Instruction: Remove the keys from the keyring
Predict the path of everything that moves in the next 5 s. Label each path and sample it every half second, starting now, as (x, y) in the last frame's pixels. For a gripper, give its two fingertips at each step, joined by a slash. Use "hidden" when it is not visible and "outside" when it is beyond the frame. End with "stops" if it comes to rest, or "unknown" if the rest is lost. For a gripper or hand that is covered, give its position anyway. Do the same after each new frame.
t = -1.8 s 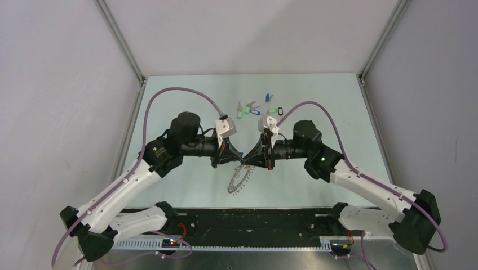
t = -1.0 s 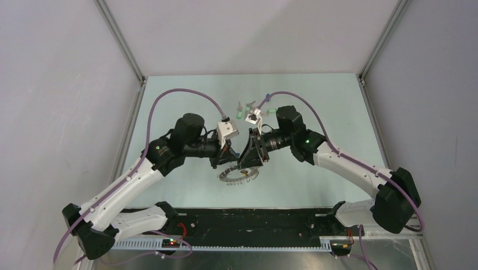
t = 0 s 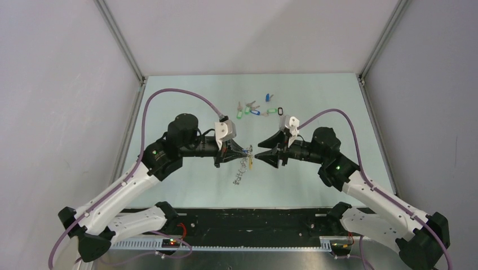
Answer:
large metal keyring disc with small rings: (243, 166) (245, 166) (246, 167) (244, 167) (245, 168) (245, 168) (247, 168) (241, 171) (237, 177) (241, 179) (237, 181)
robot's left gripper: (247, 154)/(247, 154) (247, 155)/(247, 155) (246, 156)/(246, 156) (246, 157)/(246, 157) (246, 157)/(246, 157) (245, 156)/(245, 156) (242, 156)/(242, 156) (237, 159)/(237, 159) (236, 162)/(236, 162) stops
robot's right gripper: (255, 155)/(257, 145) (251, 161)/(252, 151) (249, 159)/(249, 154) (247, 162)/(247, 158) (245, 165)/(245, 162) (243, 162)/(243, 162) (245, 161)/(245, 161) (247, 162)/(248, 155) (245, 159)/(246, 150) (239, 168)/(239, 158) (236, 168)/(236, 162)

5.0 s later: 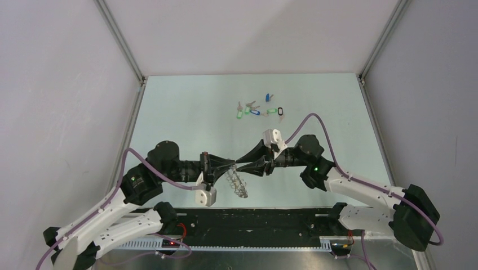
robot's right gripper: (236, 169)/(235, 162) (232, 171)/(232, 165) (231, 172)/(230, 167) (231, 173)/(231, 173) (229, 171)/(229, 171) (231, 172)/(231, 172) (234, 175)/(234, 175) (234, 169)/(234, 169) (234, 163)/(234, 163) (234, 159)/(234, 159) (236, 155)/(238, 154)

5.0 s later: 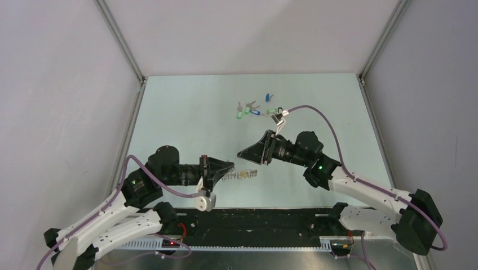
large metal keyring disc with small rings: (238, 175) (238, 178) (238, 182) (239, 182) (239, 182) (241, 181) (242, 175) (245, 166) (247, 162) (243, 165) (252, 158)
robot's left gripper: (234, 166)/(234, 166) (237, 173)/(237, 173) (238, 174)/(238, 174) (237, 171)/(237, 171) (237, 171)/(237, 171) (236, 169)/(236, 169) (240, 155)/(240, 155) (242, 143)/(242, 143) stops
robot's right gripper: (237, 154)/(239, 153) (247, 159)/(249, 152) (243, 173)/(243, 165) (239, 179)/(238, 170) (234, 178)/(233, 169) (233, 175)/(232, 170) (237, 164)/(237, 156) (242, 160)/(241, 148) (243, 153)/(243, 150) (244, 149)/(244, 149) (250, 143)/(250, 143)

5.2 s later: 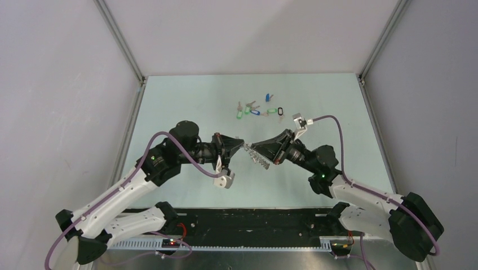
large metal keyring disc with small rings: (255, 155) (244, 159) (239, 164) (241, 164) (244, 163) (250, 161) (255, 156) (251, 157) (259, 156) (284, 142) (306, 135)
robot's left gripper: (243, 143)/(243, 143) (243, 144)/(243, 144) (243, 146)/(243, 146) (243, 147)/(243, 147) (242, 147)/(242, 147) (242, 144)/(242, 144) (244, 142)/(244, 142) (244, 141)/(244, 141) (242, 136)/(242, 136) (249, 113)/(249, 113) (249, 94)/(250, 94)
robot's right gripper: (252, 144)/(252, 143) (251, 151)/(254, 139) (246, 149)/(246, 137) (241, 157)/(240, 149) (241, 155)/(241, 155) (249, 144)/(249, 144) (249, 137)/(249, 137) (248, 140)/(248, 140) (258, 136)/(258, 136) (291, 126)/(291, 126) (313, 120)/(313, 120)

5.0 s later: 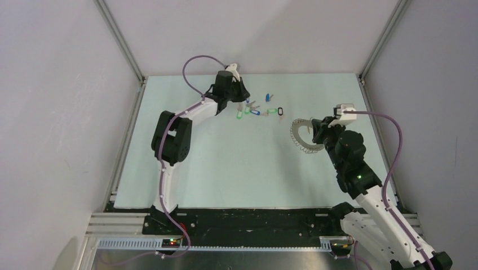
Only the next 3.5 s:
large metal keyring disc with small rings: (307, 135) (314, 132) (304, 136) (288, 140) stops
key with blue tag: (248, 101) (255, 104) stops
robot's left gripper: (249, 95)/(250, 95) (244, 98)/(259, 95) (232, 82)/(249, 78) (205, 94)/(224, 88) (191, 97)/(211, 91) (191, 102)/(210, 95) (185, 108)/(204, 102) (183, 109)/(202, 103)
robot's right gripper: (314, 119)/(314, 119) (326, 117)/(326, 117) (313, 116)/(333, 121) (321, 103)/(342, 107) (319, 105)/(339, 109) (316, 109)/(336, 112) stops

